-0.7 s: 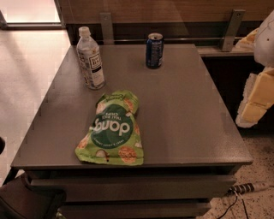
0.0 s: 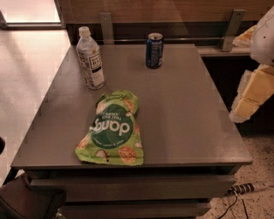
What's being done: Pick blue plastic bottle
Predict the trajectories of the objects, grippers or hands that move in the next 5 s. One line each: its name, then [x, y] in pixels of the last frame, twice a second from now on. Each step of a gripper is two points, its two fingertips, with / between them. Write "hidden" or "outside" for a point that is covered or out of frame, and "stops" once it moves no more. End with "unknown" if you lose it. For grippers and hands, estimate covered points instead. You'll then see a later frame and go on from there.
robot gripper: [234, 118]/[234, 42] [207, 96]/[220, 26] [179, 73]/[205, 10] [158, 55]/[195, 0] [156, 51]/[195, 0] [142, 57]/[180, 7] [125, 62]/[162, 18] [109, 69]/[145, 29] [97, 76]/[131, 40] [90, 78]/[123, 45] [85, 77]/[117, 46]

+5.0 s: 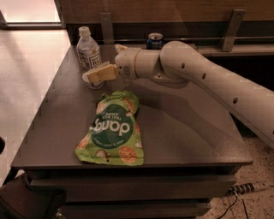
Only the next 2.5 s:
clear plastic bottle: [91, 60] [90, 60] [90, 60] [90, 58] [89, 53] [88, 49]
robot gripper: [85, 77]/[117, 46] [84, 73]/[109, 48] [83, 69]/[101, 51] [82, 65]/[95, 51] [82, 61]/[94, 46] [81, 57]/[94, 41]

